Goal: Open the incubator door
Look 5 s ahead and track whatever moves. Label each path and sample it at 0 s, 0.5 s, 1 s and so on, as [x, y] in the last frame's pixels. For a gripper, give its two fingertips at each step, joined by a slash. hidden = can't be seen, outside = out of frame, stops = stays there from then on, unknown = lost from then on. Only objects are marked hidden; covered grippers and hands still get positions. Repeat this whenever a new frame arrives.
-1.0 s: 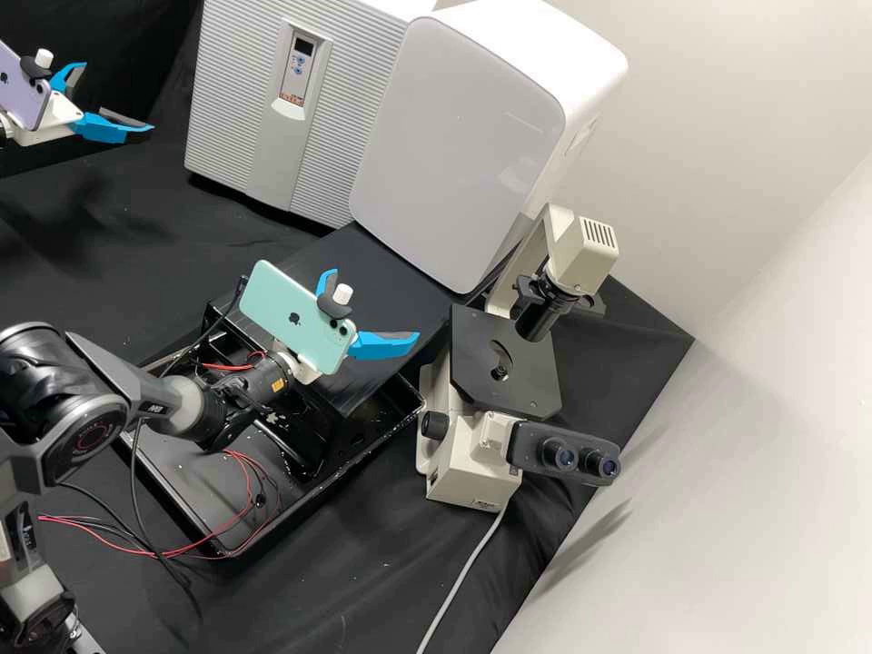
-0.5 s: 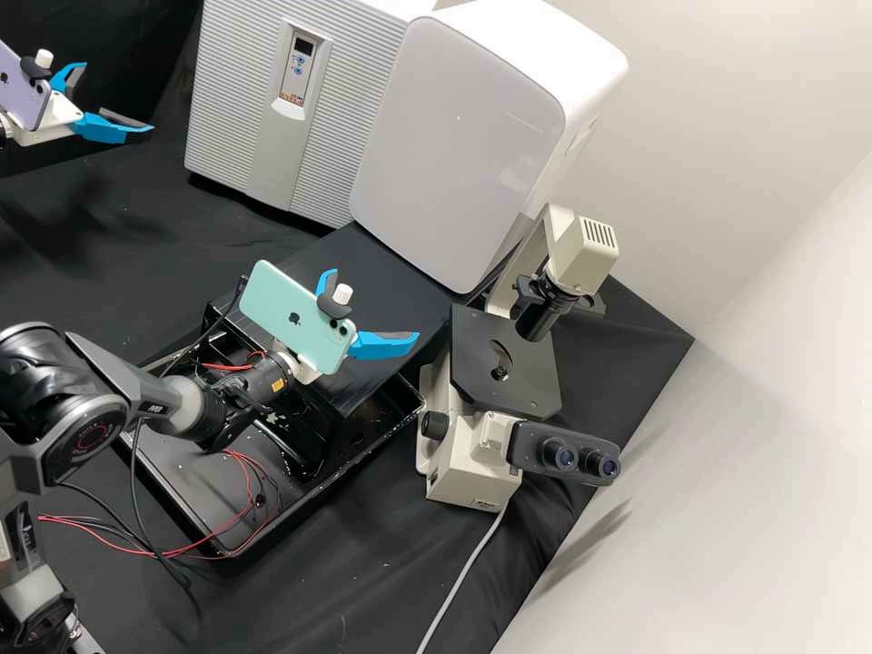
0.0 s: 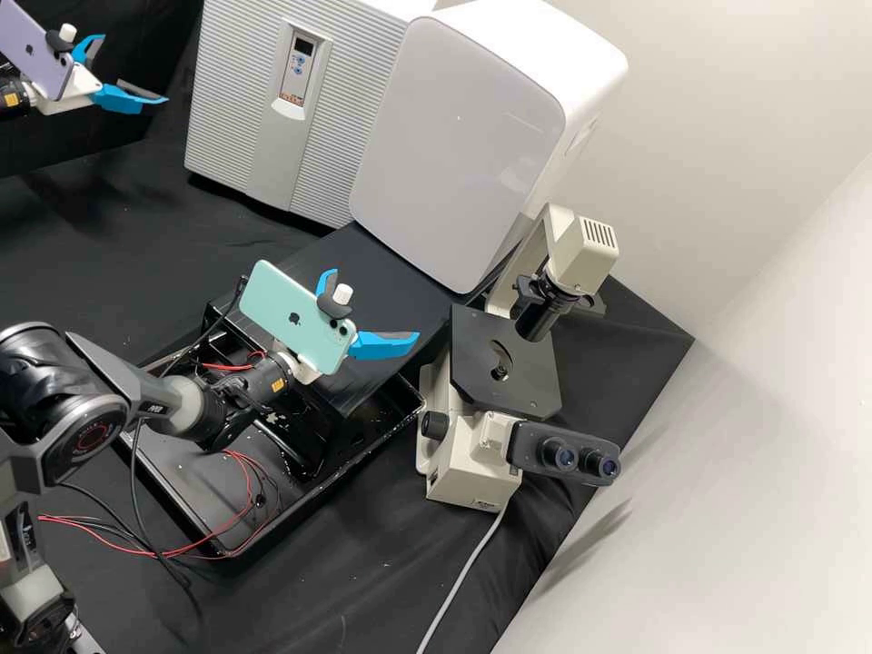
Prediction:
left gripper: [168, 99]/[105, 35] [208, 93]/[161, 33] [225, 101]/[185, 45] [238, 108]/[204, 53] [237, 105]/[204, 49] [232, 102]/[203, 46] [230, 114]/[203, 59] [230, 106]/[203, 50] [229, 100]/[202, 45] stops

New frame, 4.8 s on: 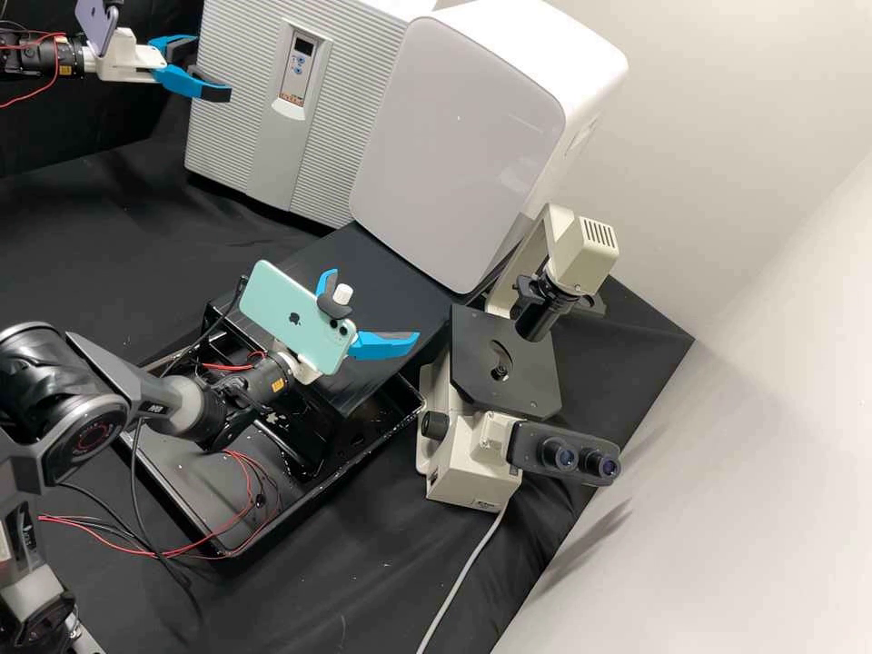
ribbed white incubator door: [289, 99] [289, 99] [289, 99] [289, 99] [289, 99] [289, 99] [288, 101] [286, 104] [286, 113] [298, 132] [311, 144]
left gripper: [230, 95]/[204, 41] [232, 97]/[206, 42] [232, 97]/[206, 42] [229, 89]/[208, 45] [226, 80]/[210, 49] [223, 72]/[213, 52] [221, 73]/[210, 54] [215, 80]/[207, 61] [202, 99]/[196, 82] [206, 142]/[207, 127] [193, 112]/[190, 96]

